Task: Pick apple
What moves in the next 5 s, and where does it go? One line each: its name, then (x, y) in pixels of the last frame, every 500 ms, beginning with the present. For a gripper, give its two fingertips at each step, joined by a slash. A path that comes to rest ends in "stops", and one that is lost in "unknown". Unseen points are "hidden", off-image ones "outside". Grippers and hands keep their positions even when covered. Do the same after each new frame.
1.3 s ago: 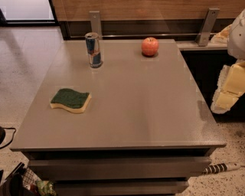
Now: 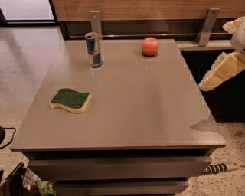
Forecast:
robot gripper: (203, 87)/(224, 27) (184, 65)/(213, 21) (167, 52)/(204, 17) (159, 51)/(198, 23) (155, 52)/(192, 26) (150, 53)/(184, 30) (144, 54)/(176, 34) (147, 55)/(178, 38) (147, 52)/(177, 35) (143, 48)/(172, 31) (136, 48)/(163, 33)

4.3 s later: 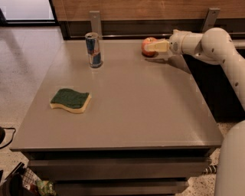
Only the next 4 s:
red apple: (150, 47) (150, 47) (148, 47) (146, 47) (143, 47) (141, 46) (143, 41) (147, 34) (151, 28)
robot gripper: (145, 48)/(175, 31) (138, 48)/(166, 32) (135, 48)/(158, 34) (135, 48)/(151, 37) (134, 48)/(143, 39) (132, 46)/(141, 38) (133, 42)/(144, 33) (137, 36)/(148, 26) (140, 30)/(152, 19)

